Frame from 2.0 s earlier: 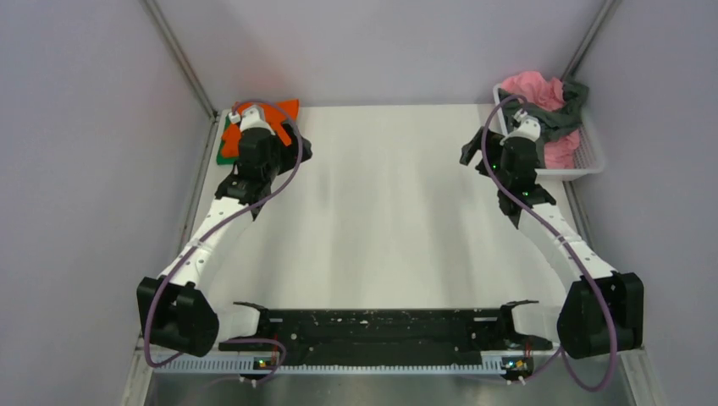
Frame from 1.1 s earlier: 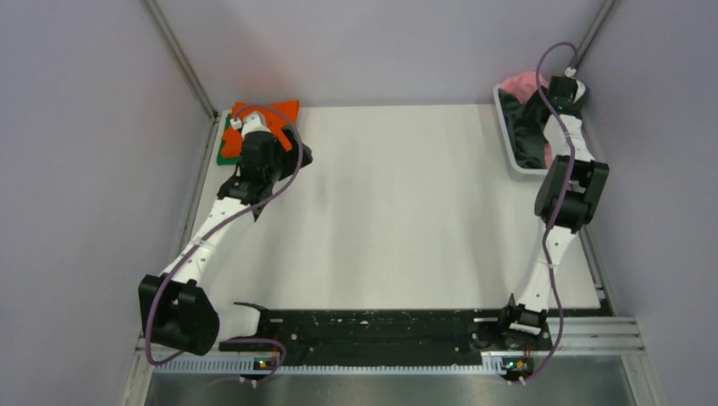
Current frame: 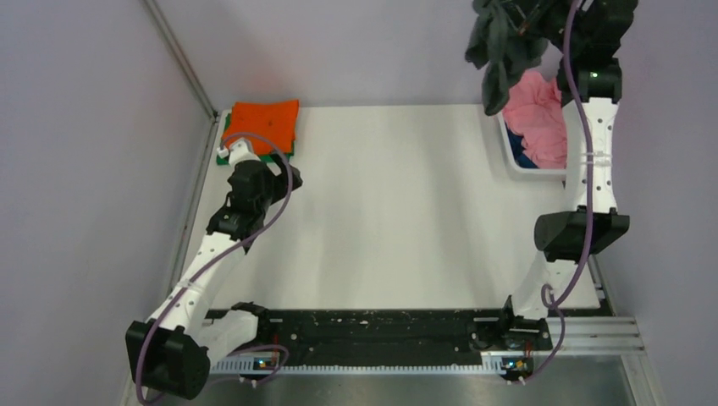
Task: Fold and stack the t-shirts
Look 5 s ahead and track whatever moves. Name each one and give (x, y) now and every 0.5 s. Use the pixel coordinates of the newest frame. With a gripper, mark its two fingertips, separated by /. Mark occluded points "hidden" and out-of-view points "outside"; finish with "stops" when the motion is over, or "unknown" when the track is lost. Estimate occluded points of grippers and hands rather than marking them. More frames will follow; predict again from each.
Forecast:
dark grey t-shirt: (505, 45) (380, 135) (385, 193) (385, 193) (384, 192) (375, 188) (375, 173) (381, 126) (389, 180) (378, 225) (376, 230)
robot's left gripper: (269, 186)/(296, 170) (264, 193)/(291, 176) (288, 208)/(315, 195) (308, 188)/(328, 177) (327, 186)/(327, 186) (317, 195)/(317, 195) (292, 134)/(292, 134) (215, 84)/(215, 84) (196, 80)/(196, 80) (285, 173)/(304, 164) (304, 202)/(335, 194)
robot's right gripper: (500, 3)/(501, 3) (401, 121)/(412, 119) (430, 177)/(455, 175) (408, 212)/(431, 207) (385, 247)/(402, 237) (407, 235)/(408, 234) (468, 129)/(468, 129) (530, 70)/(531, 70) (566, 68)/(567, 68) (450, 177)/(473, 173) (456, 157)/(490, 161)

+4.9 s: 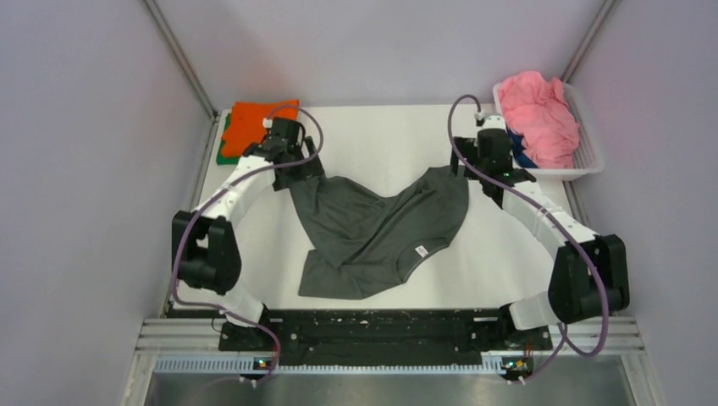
dark grey t-shirt: (376, 230) (376, 230) (376, 230) (378, 230) (374, 222) (371, 216) (374, 205) (376, 164) (385, 141) (404, 188) (382, 223)
robot's left gripper: (291, 186)/(320, 175) (320, 258)/(349, 255) (330, 268)/(344, 266) (337, 237)/(337, 237) (320, 165)/(320, 165) (317, 150)/(317, 150) (316, 135)/(316, 135) (286, 90)/(286, 90) (241, 95)/(241, 95) (298, 86)/(298, 86) (313, 153)/(339, 144)
robot's right gripper: (455, 164)/(488, 165) (447, 177)/(477, 183) (445, 182)/(475, 189) (446, 193)/(475, 199) (455, 183)/(476, 190) (453, 173)/(468, 178) (458, 170)/(458, 170) (501, 81)/(501, 81) (577, 61)/(578, 61) (531, 65)/(532, 65) (449, 151)/(474, 149)

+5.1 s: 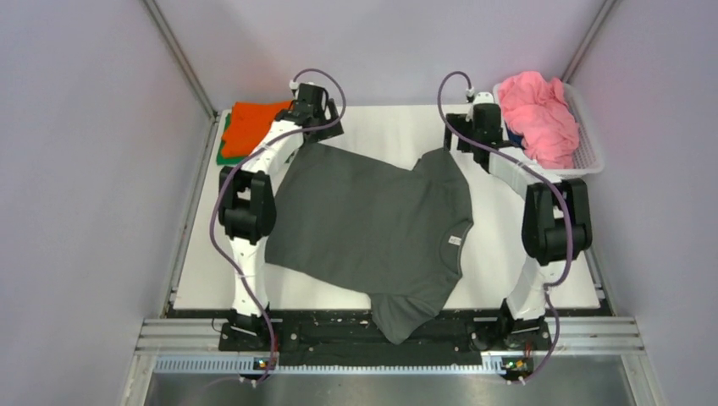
dark grey t-shirt: (375, 230) (373, 230) (375, 211) (390, 187) (399, 183) (399, 183) (399, 183) (399, 183) (399, 197) (398, 193) (399, 186)
robot's left gripper: (310, 142)/(337, 133) (304, 184)/(332, 174) (317, 179)/(342, 168) (331, 157)/(355, 145) (305, 173)/(332, 161) (285, 232)/(302, 220) (297, 224)/(297, 224) (297, 226)/(297, 226) (292, 241)/(292, 241) (299, 218)/(299, 218) (300, 194)/(300, 194)
robot's right gripper: (447, 140)/(477, 139) (432, 201)/(460, 206) (439, 177)/(466, 186) (448, 136)/(473, 144) (456, 168)/(487, 173) (430, 222)/(460, 221) (424, 240)/(451, 234) (429, 259)/(443, 255) (447, 284)/(447, 283) (445, 228)/(446, 228) (458, 204)/(458, 204)

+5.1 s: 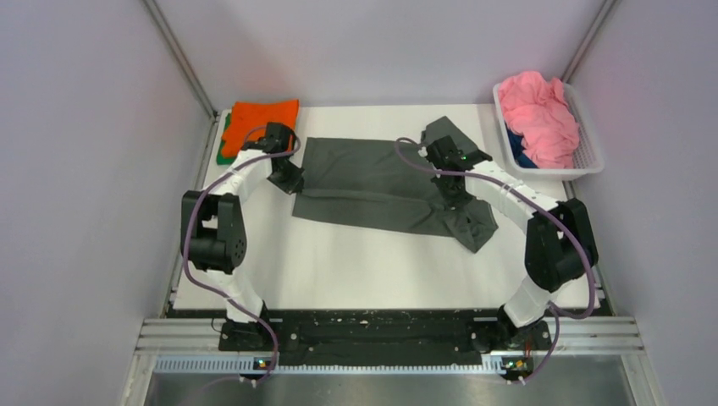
dark grey t-shirt: (399, 185) (399, 183) (399, 183) (399, 183) (399, 183) (401, 199) (403, 228) stops
robot's left gripper: (301, 190)/(301, 190) (303, 189)/(303, 189) (292, 191)/(310, 169) (312, 190)/(334, 171) (305, 201)/(328, 184) (301, 221)/(324, 203) (294, 241)/(320, 223) (285, 191)/(305, 177) (291, 192)/(302, 185) (299, 189)/(299, 189) (297, 194)/(297, 194)
robot's right gripper: (461, 204)/(462, 204) (459, 187)/(459, 187) (451, 177)/(465, 149) (437, 180)/(468, 179) (440, 187)/(469, 192) (446, 216)/(476, 220) (452, 230)/(485, 233) (445, 164)/(476, 169) (429, 144)/(457, 146) (417, 150)/(440, 145) (426, 157)/(440, 156)

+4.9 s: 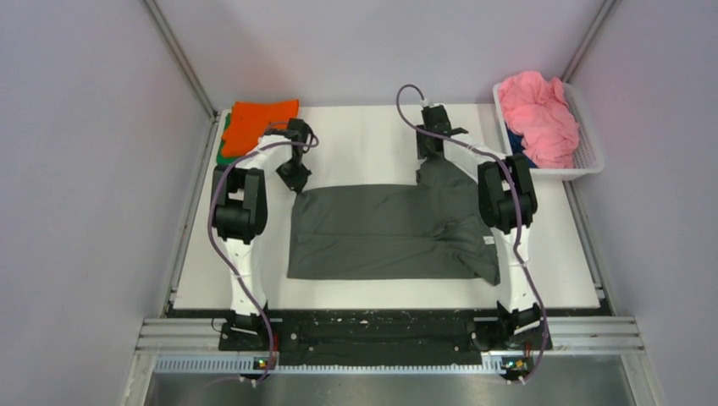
dark grey t-shirt: (403, 228) (402, 230) (401, 232) (399, 236) (400, 232) (400, 234) (398, 245) (398, 246) (398, 246) (386, 214) (375, 204)
robot's left gripper: (298, 193)/(298, 193) (298, 197)/(298, 197) (299, 199)/(299, 199) (300, 185)/(300, 185) (297, 183)/(297, 183) (300, 193)/(300, 193) (299, 217)/(299, 217) (274, 234)/(302, 217) (315, 228)/(343, 215) (318, 244)/(345, 230) (344, 250)/(370, 234)
robot's right gripper: (424, 156)/(439, 155) (438, 162)/(439, 162) (455, 169)/(455, 169) (466, 182)/(466, 182) (465, 175)/(466, 175) (463, 173)/(464, 173) (464, 208)/(466, 208) (439, 245)/(470, 245) (449, 238)/(478, 249) (428, 167)/(453, 177) (380, 135)/(403, 137)

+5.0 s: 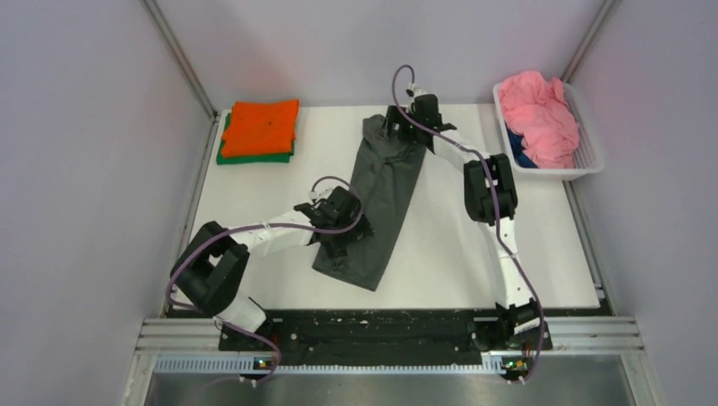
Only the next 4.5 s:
dark grey t-shirt: (375, 203) (374, 204) (374, 204) (374, 204) (375, 207) (375, 216) (377, 196) (379, 187) stops
robot's left gripper: (346, 252)/(372, 235) (318, 235)/(347, 221) (309, 273)/(324, 266) (318, 278)/(327, 273) (324, 279)/(324, 279) (320, 284)/(320, 284) (339, 219)/(339, 219) (352, 177)/(352, 177) (340, 171)/(364, 166) (323, 205)/(350, 197)
robot's right gripper: (377, 135)/(400, 137) (390, 139)/(417, 138) (367, 271)/(389, 256) (371, 289)/(388, 278) (375, 296)/(380, 293) (382, 303)/(383, 303) (395, 251)/(396, 250) (402, 209)/(403, 209) (404, 187)/(414, 186) (398, 214)/(421, 210)

